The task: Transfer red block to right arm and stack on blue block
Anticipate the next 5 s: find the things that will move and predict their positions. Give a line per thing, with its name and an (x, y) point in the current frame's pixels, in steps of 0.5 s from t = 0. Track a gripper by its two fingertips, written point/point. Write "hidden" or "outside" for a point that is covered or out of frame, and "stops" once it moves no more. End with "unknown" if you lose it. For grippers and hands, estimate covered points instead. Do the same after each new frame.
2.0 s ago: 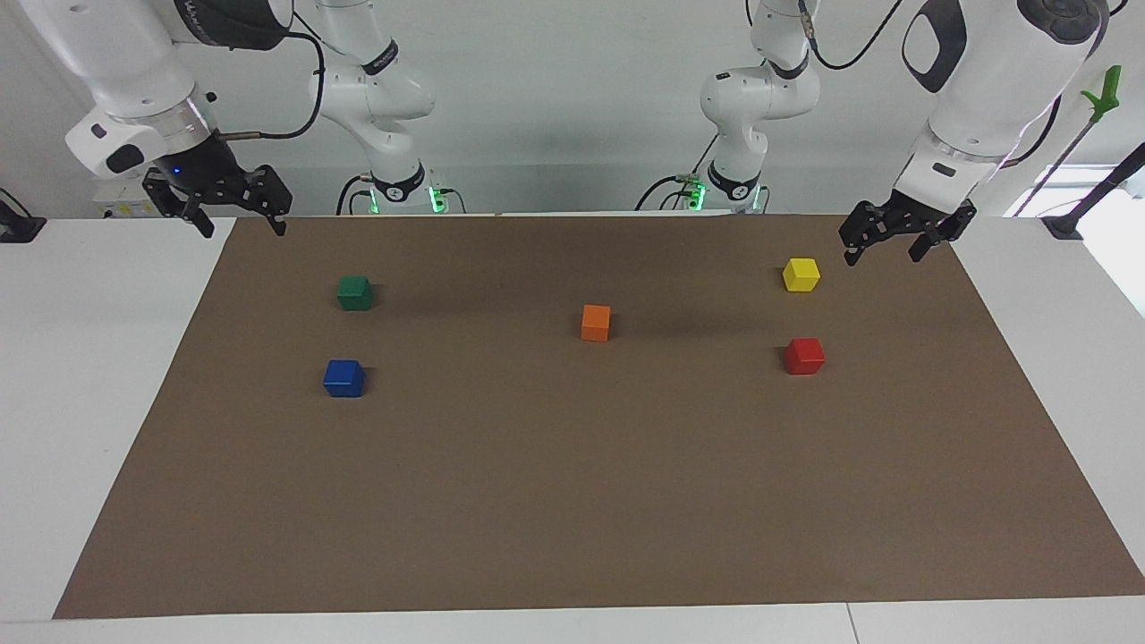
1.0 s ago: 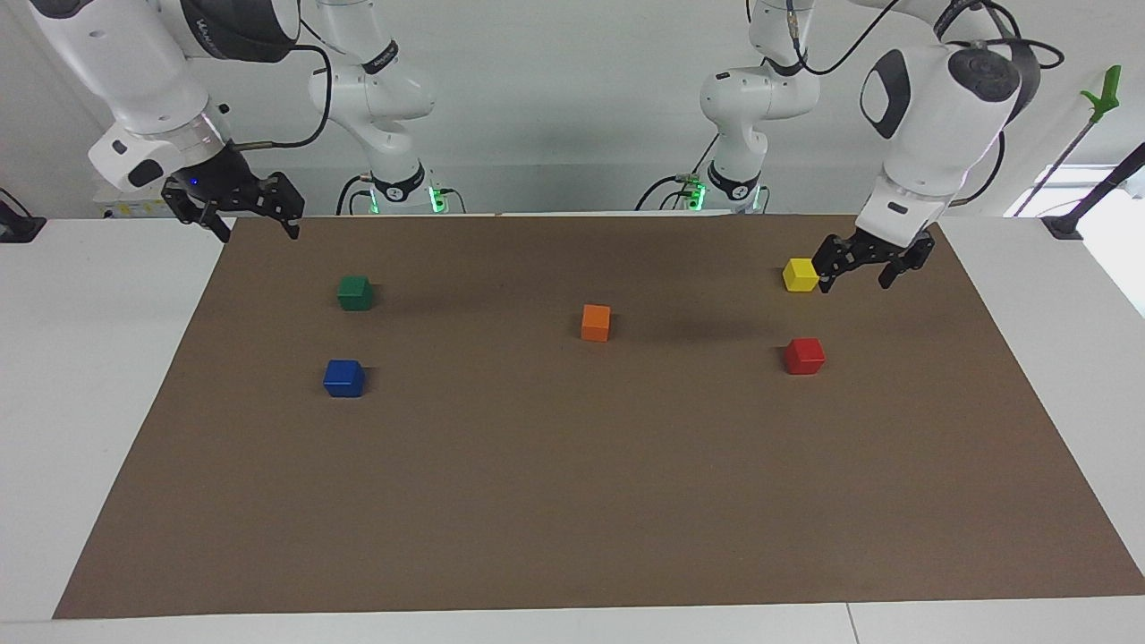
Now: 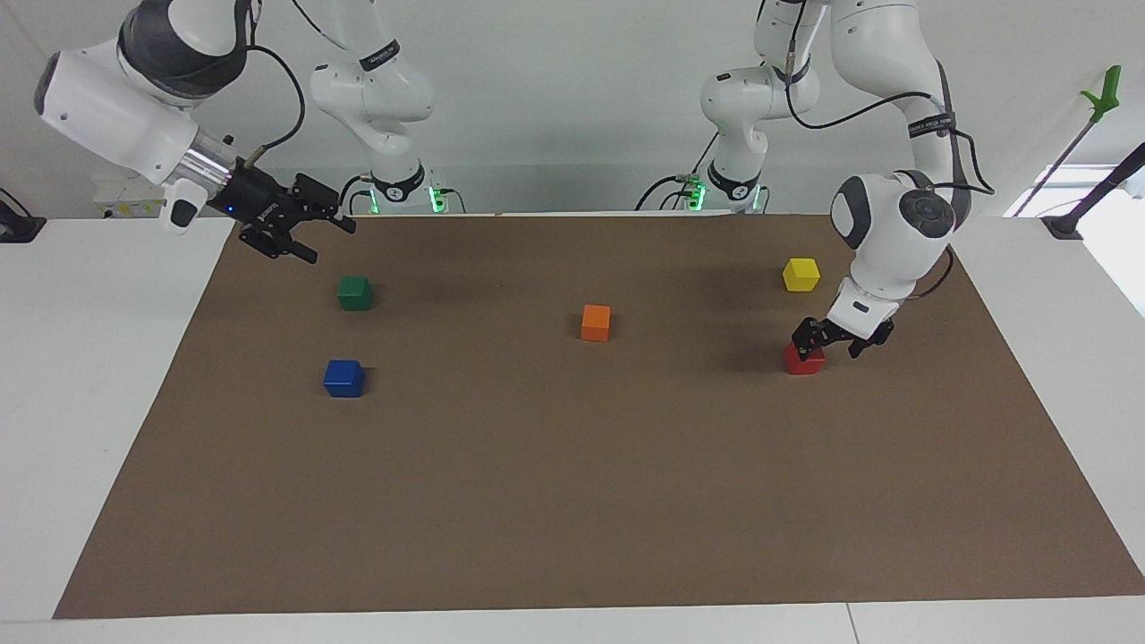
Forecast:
red block: (805, 356) (805, 356) (806, 356) (799, 348) (767, 318) (677, 220) (618, 190) (597, 200) stops
robot's left gripper: (805, 358)/(851, 354) (799, 358)/(845, 354) (793, 357)/(838, 354) (795, 357)/(825, 355) (753, 330)/(777, 320) (670, 225)/(687, 208) (603, 209)/(603, 184) (598, 222)/(592, 196) (593, 216)/(586, 190) (594, 213)/(588, 188) (597, 212)/(587, 176)
robot's right gripper: (344, 260)/(366, 226) (415, 245)/(414, 202) (480, 204)/(456, 159) (513, 205)/(475, 171) (555, 206)/(514, 178) (569, 227)/(532, 202) (582, 228)/(544, 204) (599, 215)/(559, 193) (608, 208)/(568, 187) (609, 195)/(584, 182) (610, 194)/(585, 181)

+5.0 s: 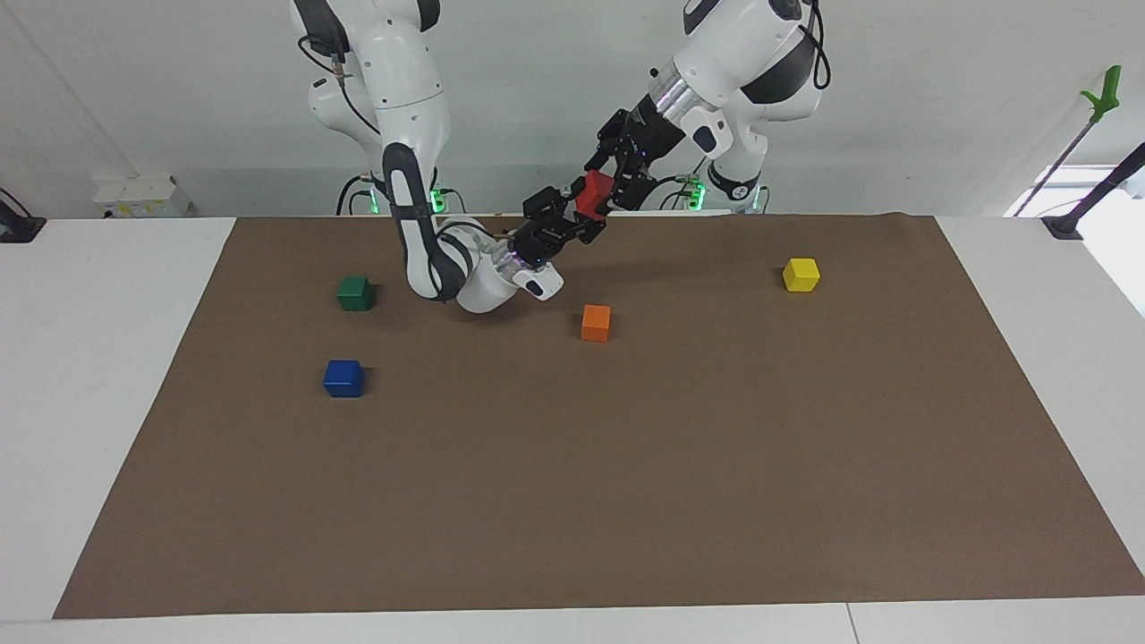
red block: (594, 195) (591, 199) (554, 205) (519, 197) (458, 216) (366, 258) (329, 281) (324, 318) (333, 355) (335, 361) (337, 367)
robot's left gripper: (598, 212)/(588, 173) (645, 224)/(639, 187) (755, 244)/(779, 221) (815, 252)/(866, 240) (825, 254)/(880, 245) (831, 254)/(885, 244) (839, 261)/(894, 252) (857, 256)/(913, 251) (848, 257)/(906, 253) (838, 254)/(897, 251) (837, 251)/(898, 248)
robot's right gripper: (610, 194)/(585, 181) (606, 199)/(583, 185) (563, 208)/(547, 189) (507, 198)/(505, 173) (443, 228)/(457, 207) (355, 259)/(383, 245) (310, 292)/(343, 287) (318, 333)/(350, 333) (318, 352)/(350, 354) (322, 358)/(353, 360) (323, 361)/(354, 365)

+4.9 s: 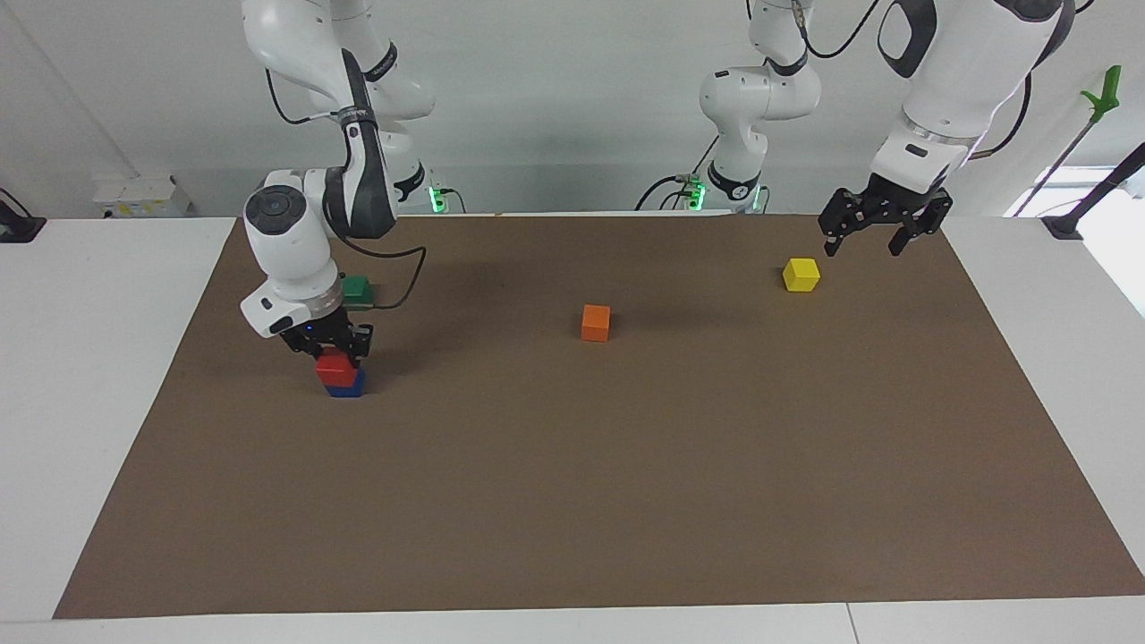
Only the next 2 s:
robot's right gripper: (323, 361)/(354, 365) (313, 356)/(364, 362) (295, 341)/(350, 343) (263, 288)/(326, 284) (237, 224)/(304, 220)

